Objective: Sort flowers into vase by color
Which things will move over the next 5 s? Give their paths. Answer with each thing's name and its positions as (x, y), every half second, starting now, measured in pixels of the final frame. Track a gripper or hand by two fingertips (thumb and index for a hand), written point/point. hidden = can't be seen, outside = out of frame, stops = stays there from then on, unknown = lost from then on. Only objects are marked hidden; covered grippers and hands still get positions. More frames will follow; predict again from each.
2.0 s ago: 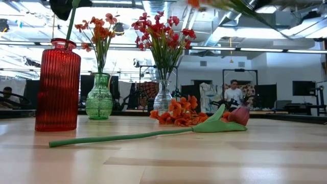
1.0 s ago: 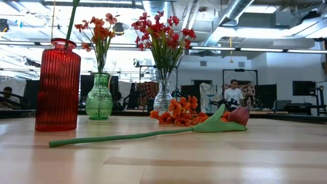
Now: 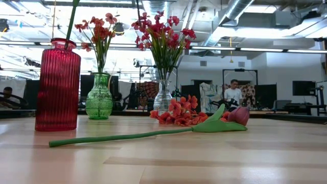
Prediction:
orange flower bunch: (137, 3) (137, 3) (137, 3) (136, 2) (123, 2) (106, 6) (103, 13) (101, 22) (100, 31) (100, 35) (101, 46)
robot's left gripper: outside outside outside outside outside outside (108, 14)/(108, 14) (107, 27)/(107, 27) (106, 38)/(107, 38) (105, 40)/(108, 38) (107, 44)/(112, 40)
robot's right gripper: outside outside outside outside outside outside outside stops

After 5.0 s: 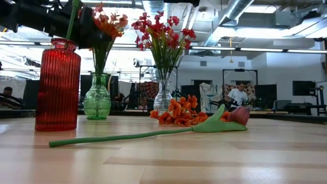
robot's left gripper: (107, 44)/(112, 40) (100, 55)/(105, 54) (98, 47)/(101, 43) (91, 48)/(94, 44) (91, 48)/(89, 41) (90, 50)/(88, 44) (89, 52)/(87, 47) stops
robot's right gripper: outside/(165, 1) outside/(165, 2) outside/(165, 2) outside/(166, 2) (178, 5)/(180, 14) (199, 3)/(206, 17) (285, 65)/(295, 64) outside outside outside outside

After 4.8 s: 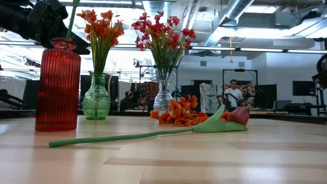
pink tulip: hidden (325, 122) (317, 106) (292, 86) (240, 60) (189, 38) hidden hidden (133, 13) (119, 16) (118, 21)
robot's left gripper: (89, 52)/(87, 47) (89, 52)/(87, 47) (89, 52)/(87, 47) (89, 52)/(87, 46) (91, 49)/(89, 42) (93, 42)/(90, 34) (107, 38)/(104, 28) (119, 28)/(114, 16) (128, 28)/(125, 16) (128, 26)/(125, 14) (128, 25)/(124, 14)
robot's right gripper: outside outside outside (290, 83)/(291, 83) (214, 50)/(215, 51) (175, 12)/(176, 13) outside outside outside outside outside

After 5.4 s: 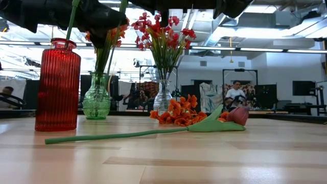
pink tulip: (119, 26) (113, 20) (107, 14) (90, 10) (74, 5) (65, 6) (64, 3) (65, 6) (69, 15) (68, 26) (68, 30)
robot's left gripper: (126, 20)/(126, 18) (126, 19)/(126, 19) outside outside outside outside outside outside outside outside outside
robot's right gripper: outside outside outside outside outside/(141, 1) stops

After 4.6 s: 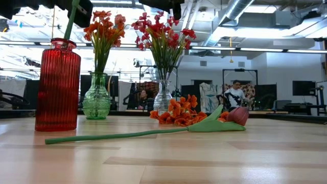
pink tulip: (68, 28) (68, 31) (68, 33) stops
orange flower bunch: (186, 112) (186, 112) (186, 112) (186, 112) (186, 112) (186, 112) (186, 112) (186, 112) (191, 113) (201, 113) (210, 113)
human hand: outside outside outside outside outside outside (264, 65)/(264, 56) (260, 28)/(263, 22) outside outside outside
robot's left gripper: outside outside (77, 4)/outside (75, 7)/outside (77, 7)/outside (82, 11)/(70, 0) stops
robot's right gripper: outside/(141, 1) outside/(141, 2) outside/(143, 11) (176, 35)/(178, 39) (192, 70)/(188, 67) (196, 101)/(188, 95) (186, 110)/(177, 103) (191, 112)/(181, 107) (192, 114)/(181, 110) (202, 116)/(190, 113) (210, 118)/(199, 117)

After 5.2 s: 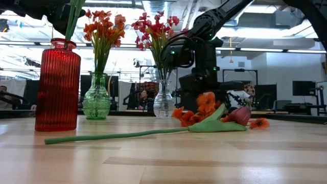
pink tulip: (165, 128) (162, 128) (153, 125) (144, 122) (137, 124) stops
orange flower bunch: (213, 113) (199, 114) (203, 85) (209, 54) (219, 21) (201, 4) (170, 6) (156, 7) (142, 8) stops
robot's left gripper: (82, 12)/(70, 0) (82, 12)/(70, 0) (82, 12)/(70, 0) (82, 11)/(70, 0) (83, 10)/outside outside outside outside outside outside outside
robot's right gripper: (216, 122)/(207, 121) (214, 120)/(213, 120) (217, 98)/(216, 98) (226, 63)/(225, 63) (232, 31)/(232, 32) (199, 1)/(199, 2) outside outside outside outside outside

